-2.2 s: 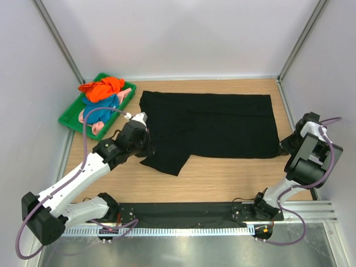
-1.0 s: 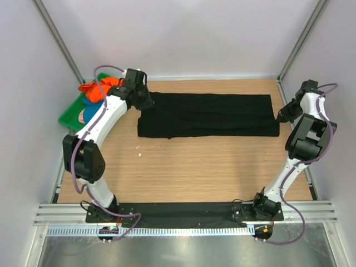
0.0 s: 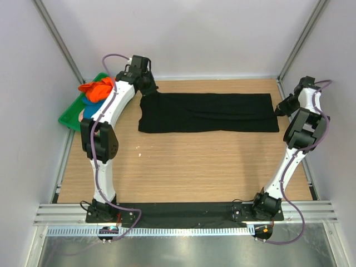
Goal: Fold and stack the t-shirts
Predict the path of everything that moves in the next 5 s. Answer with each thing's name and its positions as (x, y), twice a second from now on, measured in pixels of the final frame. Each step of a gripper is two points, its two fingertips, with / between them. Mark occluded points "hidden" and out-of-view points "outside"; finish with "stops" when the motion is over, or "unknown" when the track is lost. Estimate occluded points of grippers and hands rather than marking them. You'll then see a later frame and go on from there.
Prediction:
black t-shirt: (207, 112) (207, 112) (207, 112) (207, 112) (207, 111) (207, 112) (207, 112) (207, 112) (206, 114) (203, 124) (203, 125)
robot's left gripper: (157, 92)/(157, 92) (159, 93)/(159, 93) (158, 93)/(158, 93) (161, 91)/(161, 91) (162, 88)/(163, 88) (152, 89)/(160, 86) (153, 111)/(156, 110) (151, 123)/(153, 122) (146, 125)/(147, 125) (136, 134)/(138, 133) (139, 123)/(145, 121)
robot's right gripper: (274, 116)/(274, 116) (272, 117)/(272, 117) (272, 116)/(272, 116) (272, 115)/(272, 115) (271, 113)/(272, 114) (275, 105)/(280, 111) (258, 111)/(265, 115) (255, 121)/(258, 122) (258, 126)/(261, 127) (260, 143)/(264, 145) (259, 127)/(267, 131)

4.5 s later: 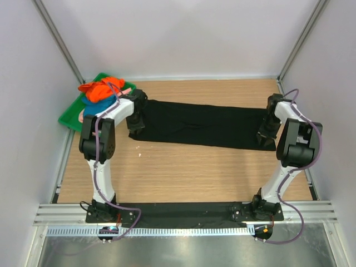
black t-shirt: (203, 125) (203, 125) (203, 125) (206, 128) (209, 137) (199, 144) (198, 144) (196, 142) (190, 137) stops
robot's left gripper: (135, 134)/(137, 134) (140, 122)/(147, 121) (160, 126)/(167, 124) (161, 125)/(168, 123) (161, 115)/(168, 116) (155, 109)/(164, 108) (172, 121)/(179, 119) (177, 115)/(183, 113) (177, 107)/(184, 105) (170, 99)/(170, 98) (171, 118)/(171, 118)
robot's right gripper: (260, 143)/(264, 145) (258, 126)/(266, 130) (250, 113)/(259, 117) (249, 124)/(258, 127) (239, 153)/(248, 159) (225, 144)/(237, 148) (229, 152)/(242, 154) (221, 168)/(233, 171) (194, 162)/(204, 167) (210, 150)/(222, 155) (226, 151)/(237, 157)

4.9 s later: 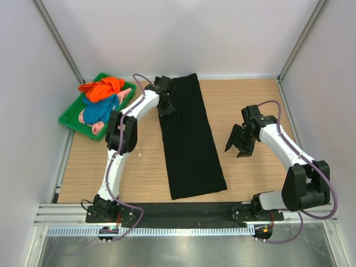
robot's left gripper: (171, 117)/(171, 117) (176, 115)/(176, 115) (181, 116)/(181, 116) (184, 116)/(184, 116) (179, 106)/(186, 104) (179, 107)/(185, 106) (180, 105)/(188, 103) (170, 100)/(182, 97) (157, 175)/(168, 172) (167, 189)/(174, 185) (168, 192)/(174, 189)
robot's right gripper: (226, 151)/(237, 156) (227, 153)/(238, 158) (225, 158)/(236, 163) (221, 158)/(231, 164) (218, 163)/(228, 167) (218, 161)/(229, 165) (214, 167)/(225, 170) (215, 171)/(226, 174) (217, 176)/(228, 181) stops

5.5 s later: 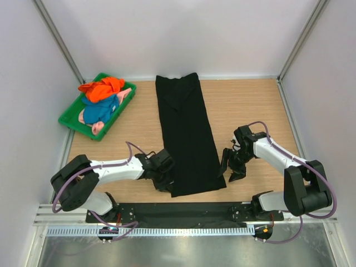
black t-shirt: (190, 136) (185, 138) (181, 139) (181, 139) (181, 139) (181, 139) (181, 139) (181, 139) (181, 137) (180, 129) (180, 121)
robot's left gripper: (171, 191)/(172, 190) (161, 191)/(161, 191) (155, 194)/(157, 193) (150, 197)/(156, 194) (150, 195)/(156, 192) (152, 190)/(158, 187) (155, 193)/(160, 191) (157, 193)/(157, 192) (156, 189)/(156, 189) (159, 167)/(159, 167) (156, 131)/(156, 131)
robot's right gripper: (218, 176)/(229, 181) (216, 182)/(227, 187) (208, 187)/(217, 192) (204, 190)/(213, 195) (205, 188)/(215, 191) (204, 187)/(213, 190) (203, 189)/(210, 193) (206, 191)/(207, 192) (207, 188)/(207, 188) (202, 166)/(202, 166) (199, 133)/(199, 133)

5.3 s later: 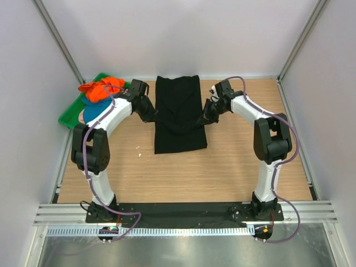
robot's left gripper: (159, 120)/(159, 120) (157, 118)/(157, 118) (157, 118)/(157, 118) (155, 115)/(159, 111) (149, 118)/(153, 115) (161, 129)/(164, 127) (166, 123)/(169, 121) (169, 114)/(171, 112) (170, 112)/(172, 109) (168, 112)/(170, 110) (165, 112)/(166, 111)
robot's right gripper: (197, 124)/(197, 124) (197, 122)/(197, 122) (196, 118)/(196, 118) (196, 112)/(198, 114) (190, 113)/(197, 115) (186, 119)/(194, 119) (185, 100)/(193, 101) (185, 113)/(185, 113) (183, 112)/(183, 112) (173, 106)/(173, 106) (173, 112)/(173, 112)

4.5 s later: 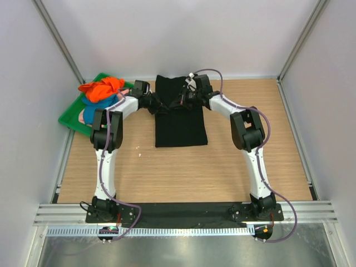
robot's left gripper: (167, 112)/(169, 110) (164, 112)/(166, 111) (163, 111)/(164, 109) (163, 109)/(164, 107) (163, 110)/(164, 108) (158, 107)/(162, 103) (171, 128)/(171, 127) (169, 139)/(169, 139) (166, 138)/(166, 138) (172, 144)/(172, 144) (168, 149)/(168, 149)
robot's right gripper: (170, 107)/(170, 107) (173, 110)/(173, 110) (178, 104)/(178, 104) (187, 102)/(187, 102) (197, 107)/(197, 107) (205, 105)/(205, 105) (180, 130)/(180, 130) (186, 139)/(186, 139) (202, 138)/(202, 138) (181, 140)/(181, 140) (187, 149)/(187, 149)

